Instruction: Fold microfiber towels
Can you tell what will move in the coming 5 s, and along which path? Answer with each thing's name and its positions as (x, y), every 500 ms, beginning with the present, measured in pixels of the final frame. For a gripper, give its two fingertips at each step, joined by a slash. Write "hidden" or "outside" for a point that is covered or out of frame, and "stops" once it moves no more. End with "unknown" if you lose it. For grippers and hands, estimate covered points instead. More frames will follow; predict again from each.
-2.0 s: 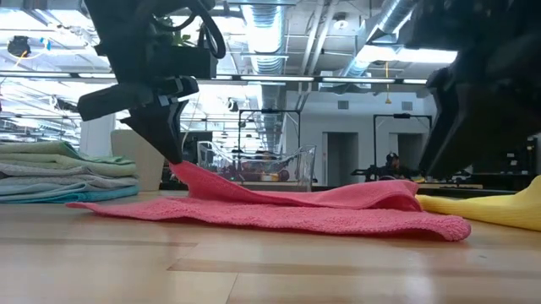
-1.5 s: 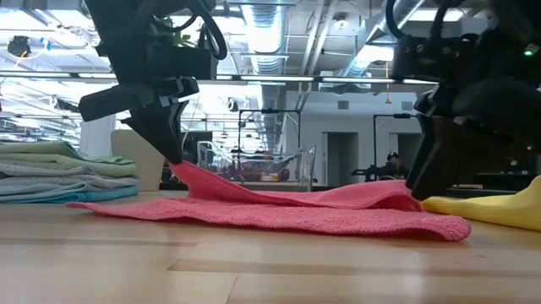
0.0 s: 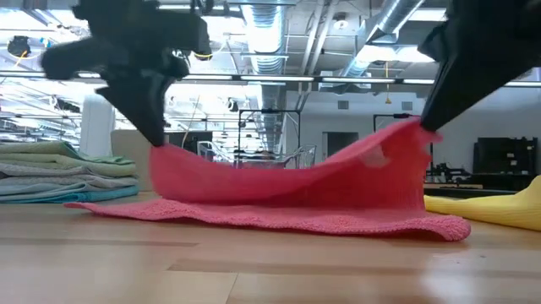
pink microfiber towel: (298, 194) (300, 177) (294, 195) (287, 205) (279, 209) stops
robot's left gripper: (158, 145)/(158, 145) (132, 138)/(132, 138) (117, 161)/(117, 161) (117, 175)/(117, 175) (103, 179)/(96, 182) (94, 166)/(75, 177) (162, 131)/(157, 137) (155, 176)/(145, 181) (144, 197)/(133, 203) stops
robot's right gripper: (425, 129)/(425, 129) (459, 94)/(459, 94) (474, 115)/(472, 117) (493, 105)/(466, 123) (447, 216)/(430, 209) (451, 193)/(445, 188) (438, 169)/(437, 161) (443, 165)/(428, 151) (427, 194)/(415, 182) (424, 202)/(419, 197) (419, 187)/(417, 186)

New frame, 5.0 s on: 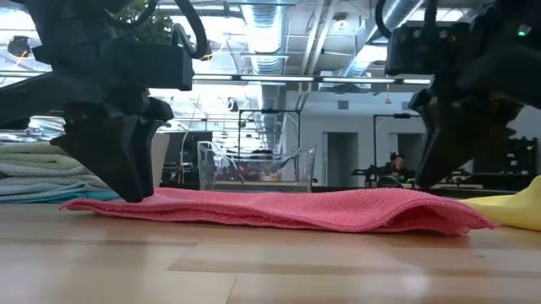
pink microfiber towel: (279, 210) (279, 210) (303, 207) (323, 197) (322, 186) (306, 199) (296, 193) (294, 205) (262, 204) stops
robot's left gripper: (146, 196)/(136, 202) (145, 197)/(134, 203) (153, 196)/(143, 202) (165, 218)/(159, 222) (155, 231)/(154, 232) (156, 232)/(155, 232) (186, 145)/(186, 145) (151, 221)/(146, 224) (132, 200)/(113, 208) (157, 153)/(149, 153) (151, 196)/(146, 196)
robot's right gripper: (419, 187)/(417, 186) (424, 222)/(415, 211) (424, 197)/(422, 195) (407, 147)/(407, 147) (420, 135)/(421, 134) (423, 147)/(426, 138) (392, 107)/(397, 112) (367, 156)/(375, 157) (378, 202)/(388, 200) (369, 189)/(379, 189) (369, 190)/(374, 191)

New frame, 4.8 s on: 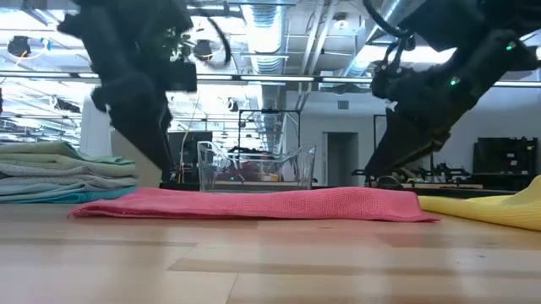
pink microfiber towel: (260, 204) (259, 203) (266, 201) (283, 157) (283, 167) (266, 169) (272, 123) (288, 166) (301, 204) (314, 232) (323, 240)
robot's left gripper: (169, 170)/(165, 171) (143, 209)/(138, 211) (153, 200)/(153, 200) (211, 115)/(211, 115) (174, 143)/(174, 143) (128, 102)/(128, 102) (182, 89)/(182, 89) (133, 173)/(133, 173) (101, 170)/(65, 180) (122, 123)/(88, 121) (125, 216)/(99, 231)
robot's right gripper: (367, 173)/(373, 177) (370, 216)/(375, 213) (376, 205)/(376, 205) (359, 126)/(360, 126) (379, 160)/(379, 159) (387, 109)/(386, 109) (355, 100)/(355, 99) (351, 90)/(351, 90) (411, 151)/(410, 150) outside outside

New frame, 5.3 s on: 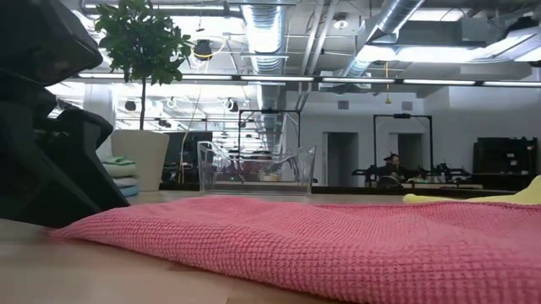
pink microfiber towel: (325, 241) (321, 234) (317, 227) (313, 220) (309, 220) (305, 220) (311, 220) (305, 217) (299, 211) (309, 210) (304, 210)
robot's left gripper: (124, 220)/(100, 234) (127, 229)/(110, 244) (157, 228)/(154, 239) (139, 211)/(125, 214) (143, 179)/(130, 173) (158, 159)/(156, 155) (135, 240)/(135, 240) (126, 229)/(125, 229) (158, 218)/(158, 219) (178, 158)/(178, 160) (214, 144)/(221, 141)
robot's right gripper: outside outside (516, 201)/(507, 193) outside/(526, 107) (469, 257)/(464, 252) (456, 239)/(451, 234) (487, 113)/(478, 116) (349, 237)/(352, 233) (358, 216)/(358, 215) (386, 111)/(386, 115) (399, 220)/(404, 217)

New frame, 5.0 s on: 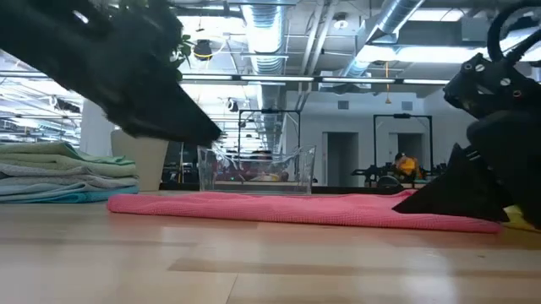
pink microfiber towel: (304, 210) (307, 210) (308, 210) (309, 207) (306, 193) (258, 177) (223, 192) (216, 195) (224, 194) (210, 186) (216, 198)
robot's left gripper: (214, 144)/(221, 141) (251, 145)/(258, 137) (244, 154)/(250, 147) (230, 167)/(235, 162) (224, 166)/(229, 162) (213, 180)/(217, 179) (202, 190)/(205, 191) (162, 166)/(161, 167) (150, 220)/(150, 220) (160, 220)/(160, 220) (156, 223)/(156, 223)
robot's right gripper: (399, 220)/(404, 217) (443, 95)/(430, 112) (481, 240)/(456, 228) (473, 238)/(472, 237) (368, 144)/(367, 144) (258, 117)/(258, 118) (199, 131)/(199, 131) (186, 151)/(186, 151) (170, 125)/(171, 125) (152, 146)/(153, 146) (148, 140)/(156, 140)

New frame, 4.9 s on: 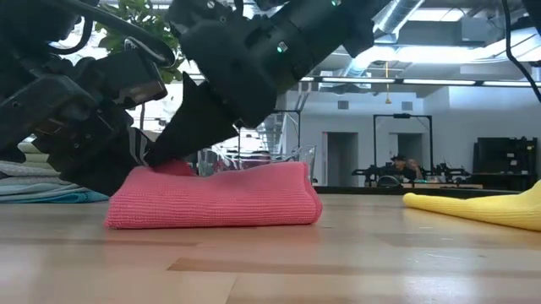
pink microfiber towel: (216, 198) (208, 197) (174, 193) (167, 178) (188, 196) (262, 203) (279, 203) (279, 203) (277, 203) (274, 203) (249, 198)
robot's left gripper: (156, 222)/(156, 223) (142, 212)/(142, 213) (137, 185)/(137, 185) (139, 147)/(139, 146) (129, 214)/(128, 215) (188, 232)/(185, 237) (208, 225)/(205, 232) (209, 223)/(205, 233) (210, 223)/(205, 232) (195, 216)/(184, 226) (189, 168)/(166, 179)
robot's right gripper: (150, 161)/(156, 159) (191, 121)/(197, 125) (209, 157)/(216, 155) (189, 137)/(197, 138) (179, 129)/(188, 131) (214, 135)/(222, 139) (218, 156)/(228, 155) (233, 184)/(241, 180) (202, 173)/(208, 172) (203, 114)/(209, 117) (244, 88)/(247, 95)

